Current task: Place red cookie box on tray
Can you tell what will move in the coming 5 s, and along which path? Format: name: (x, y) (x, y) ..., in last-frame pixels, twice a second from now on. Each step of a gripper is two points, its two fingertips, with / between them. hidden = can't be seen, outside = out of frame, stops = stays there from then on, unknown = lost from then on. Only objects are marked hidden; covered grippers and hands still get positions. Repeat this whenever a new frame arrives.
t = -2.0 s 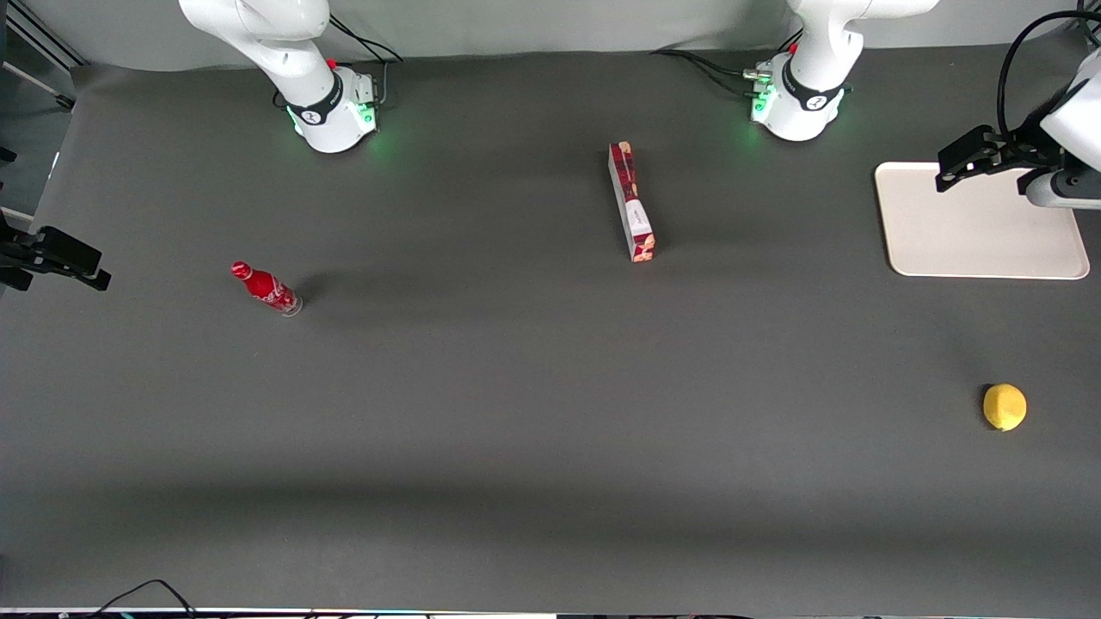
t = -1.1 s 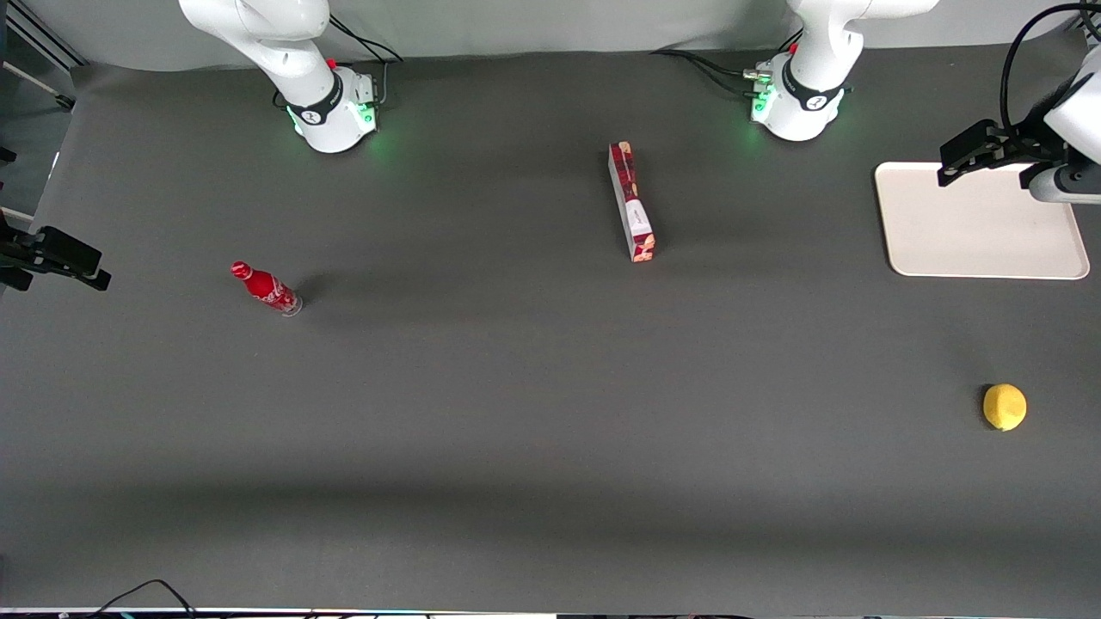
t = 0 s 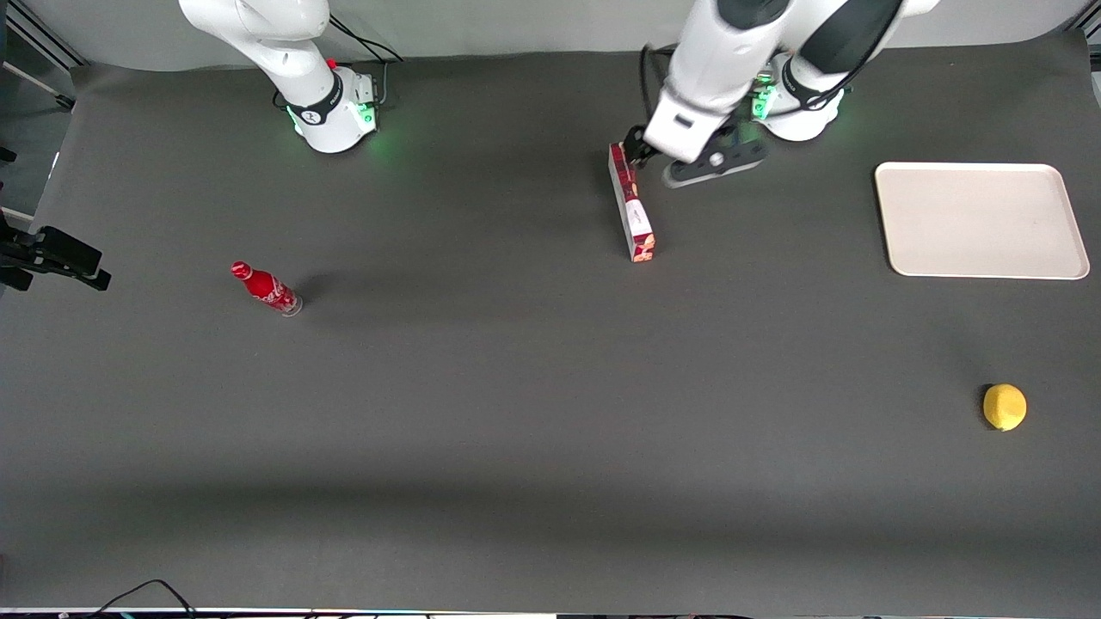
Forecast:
red cookie box: (631, 201) (631, 201) (631, 201) (631, 201) (632, 201) (637, 205) (662, 214) (787, 193) (913, 172) (1064, 150) hidden
gripper: (642, 162)/(698, 147) (619, 195)/(666, 184) (619, 206)/(663, 197) (612, 197)/(654, 190) (618, 201)/(650, 193) (625, 202)/(634, 200) (633, 220)/(642, 217) (665, 199)/(675, 194) (811, 177)/(823, 172) (1024, 156)/(1040, 153) outside

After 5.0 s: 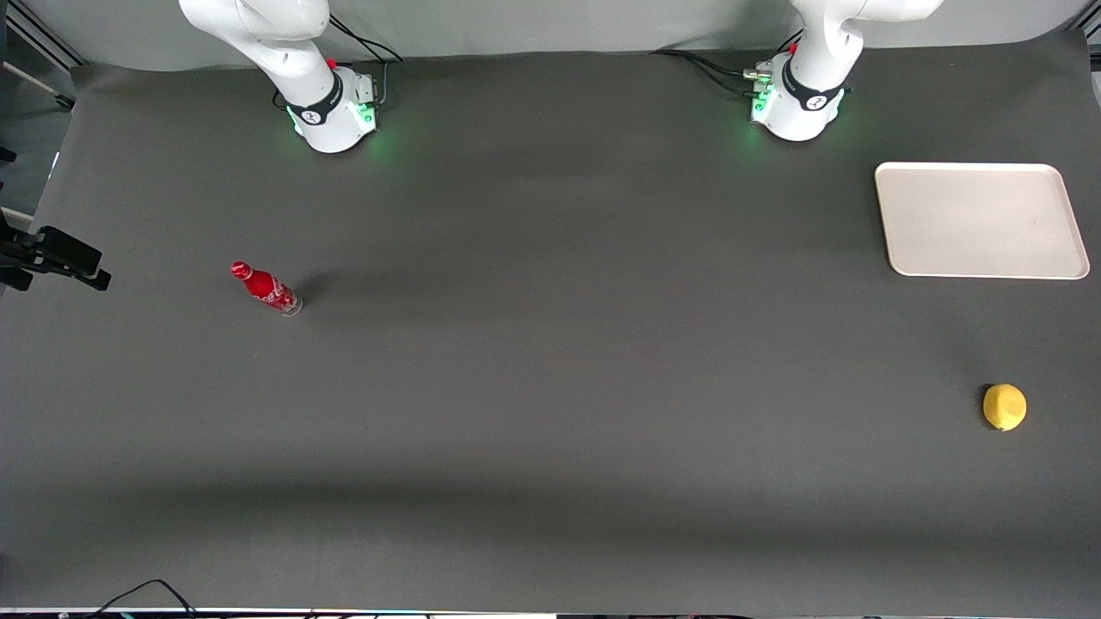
red cookie box: hidden hidden hidden (1098, 217) (1089, 213) (1069, 212) stops
gripper: outside outside outside (1088, 221)/(1098, 222) (1076, 212)/(1086, 213) (1066, 206)/(1096, 208) outside outside outside (1038, 182)/outside (941, 196)/(1015, 200)

